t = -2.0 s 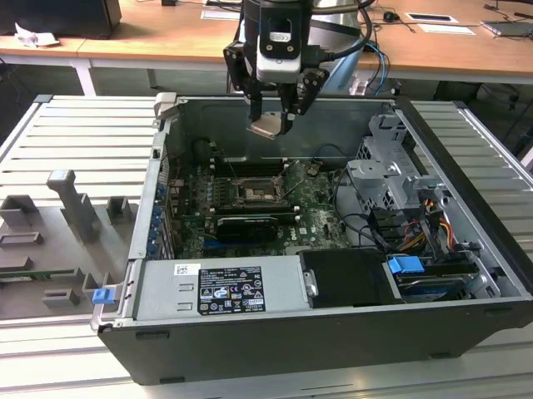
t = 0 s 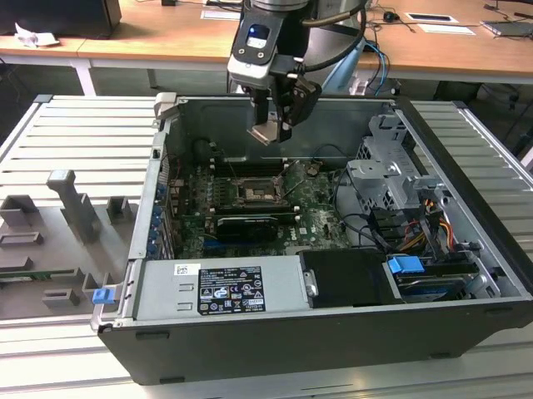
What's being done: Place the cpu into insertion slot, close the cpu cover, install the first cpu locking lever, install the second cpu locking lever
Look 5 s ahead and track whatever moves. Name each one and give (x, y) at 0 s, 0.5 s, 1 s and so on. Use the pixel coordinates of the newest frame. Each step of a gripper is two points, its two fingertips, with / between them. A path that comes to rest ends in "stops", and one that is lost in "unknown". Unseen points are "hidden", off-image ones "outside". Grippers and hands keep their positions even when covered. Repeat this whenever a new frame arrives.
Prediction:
silver cpu chip: (266, 131) (266, 132) (267, 134) (267, 136) (266, 138) (266, 140) (266, 144) (266, 147) (266, 150) stops
gripper: (283, 142)/(263, 127) (282, 144)/(263, 129) (281, 146)/(265, 130) (281, 149)/(264, 133) (280, 150)/(266, 134) (280, 153)/(267, 136) (279, 156)/(267, 139) (278, 159)/(268, 142) (278, 163)/(268, 145) stops

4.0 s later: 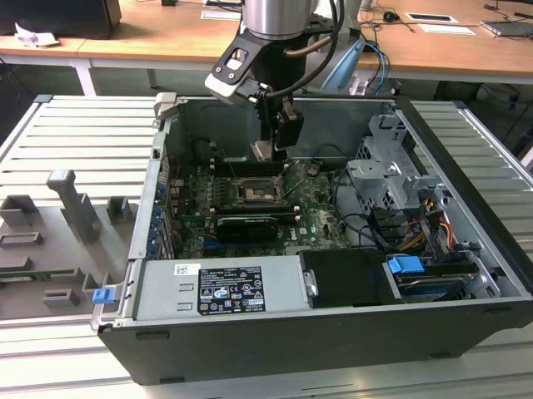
silver cpu chip: (266, 150) (266, 151) (266, 152) (266, 153) (266, 154) (266, 154) (266, 155) (266, 157) (266, 159) (265, 163) (265, 166)
gripper: (278, 163)/(268, 145) (277, 164)/(268, 146) (277, 165)/(269, 147) (276, 166)/(270, 147) (276, 167)/(270, 149) (276, 168)/(270, 150) (275, 169)/(270, 150) (275, 170)/(270, 152) (275, 172)/(270, 154) (275, 174)/(269, 156) (274, 179)/(269, 161)

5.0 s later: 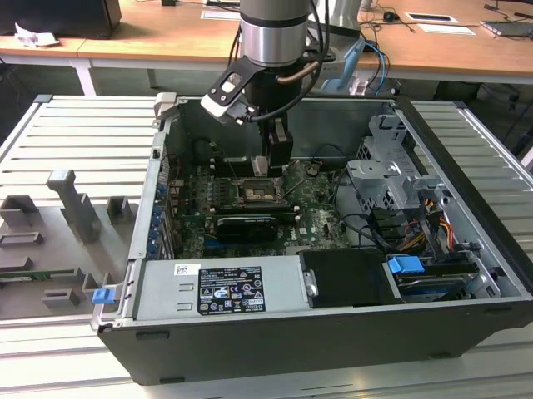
silver cpu chip: (265, 166) (265, 167) (265, 169) (265, 172) (264, 176) (264, 181) stops
gripper: (274, 179)/(269, 161) (274, 181)/(269, 162) (274, 181)/(269, 163) (274, 183)/(269, 165) (273, 189)/(269, 170) (272, 194)/(269, 175) stops

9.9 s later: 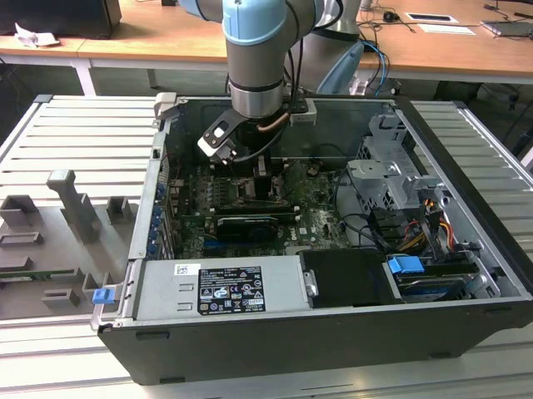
gripper: (262, 202)/(260, 185) (262, 202)/(260, 184) (262, 202)/(260, 183) (263, 198)/(260, 179) (263, 195)/(261, 183) (262, 190)/(262, 189) (262, 190)/(262, 189) (262, 189)/(262, 189) (262, 187)/(262, 187) (262, 183)/(262, 183) (262, 180)/(262, 180)

